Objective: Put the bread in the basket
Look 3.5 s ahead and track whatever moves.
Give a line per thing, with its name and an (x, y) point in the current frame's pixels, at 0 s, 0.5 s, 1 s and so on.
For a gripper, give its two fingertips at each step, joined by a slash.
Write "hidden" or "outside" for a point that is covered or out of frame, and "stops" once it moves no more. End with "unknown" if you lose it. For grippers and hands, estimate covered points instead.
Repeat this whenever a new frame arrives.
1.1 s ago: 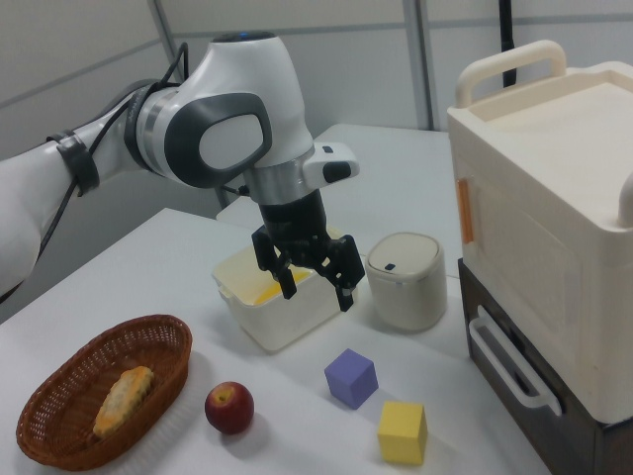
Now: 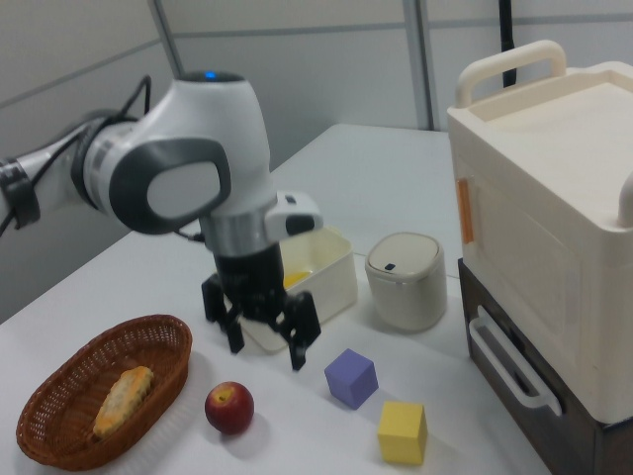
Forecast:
golden-topped bread roll: hidden hidden hidden hidden (222, 428) (202, 415) (171, 393) (148, 377)
gripper: (299, 368)/(243, 353) outside/(221, 468) outside outside outside/(255, 473) (159, 384)/(153, 383) (117, 359)/(99, 355) (211, 322)/(167, 314)

